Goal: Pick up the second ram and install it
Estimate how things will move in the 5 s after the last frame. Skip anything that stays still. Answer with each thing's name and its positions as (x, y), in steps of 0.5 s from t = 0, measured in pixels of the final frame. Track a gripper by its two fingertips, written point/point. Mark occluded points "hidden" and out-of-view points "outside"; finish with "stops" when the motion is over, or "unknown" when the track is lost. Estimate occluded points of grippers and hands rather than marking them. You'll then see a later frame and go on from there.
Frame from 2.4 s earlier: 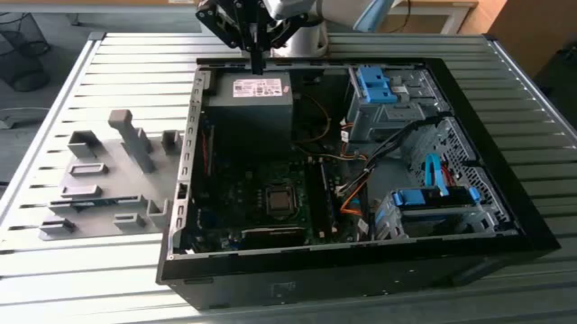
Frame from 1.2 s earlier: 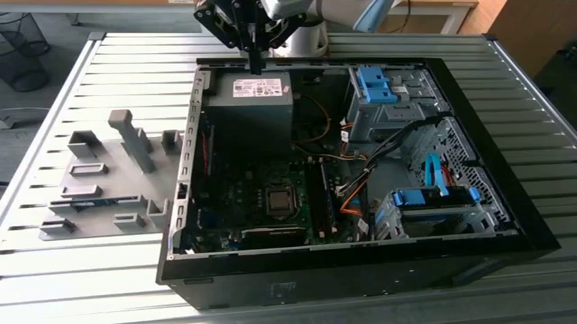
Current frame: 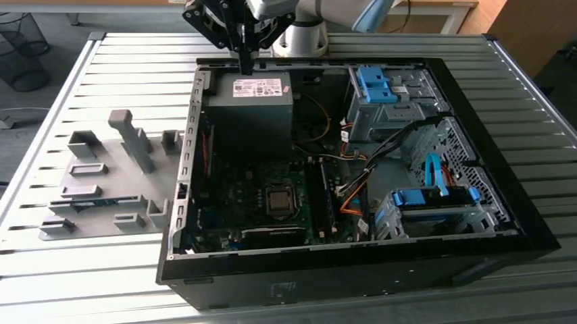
gripper: (248, 74)/(247, 74) (246, 75)/(245, 75) (243, 75)/(243, 75) (239, 75)/(239, 75) (235, 75)/(235, 75) (231, 76)/(231, 76) (228, 76)/(227, 76) (224, 77)/(224, 77) (219, 77)/(219, 77) (215, 77)/(215, 77) (211, 78)/(210, 78)

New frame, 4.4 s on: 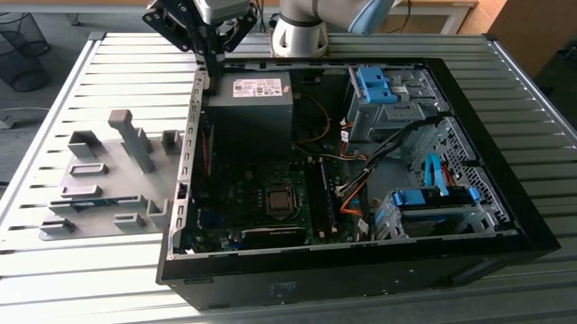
gripper: (216, 77)/(216, 77) (212, 78)/(211, 78) (207, 78)/(207, 78) (203, 78)/(203, 78) (199, 78)/(199, 78) (192, 79)/(192, 79) (184, 79)/(184, 79) (176, 84)/(176, 84) (170, 93)/(170, 93) (160, 97)/(160, 97) (150, 98)/(149, 98)

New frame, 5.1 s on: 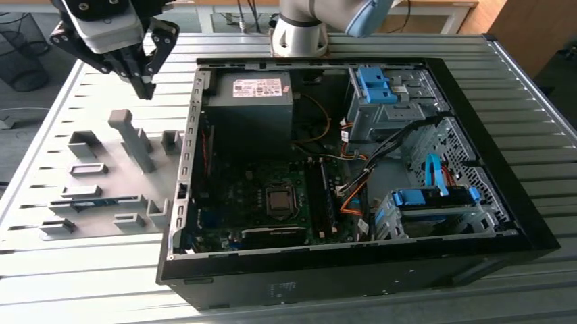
gripper: (147, 99)/(147, 99) (135, 106)/(135, 106) (121, 108)/(121, 108) (105, 109)/(104, 109) (90, 110)/(90, 110) (76, 111)/(76, 111) (61, 112)/(61, 112) (44, 114)/(44, 114) (38, 116)/(38, 116) stops

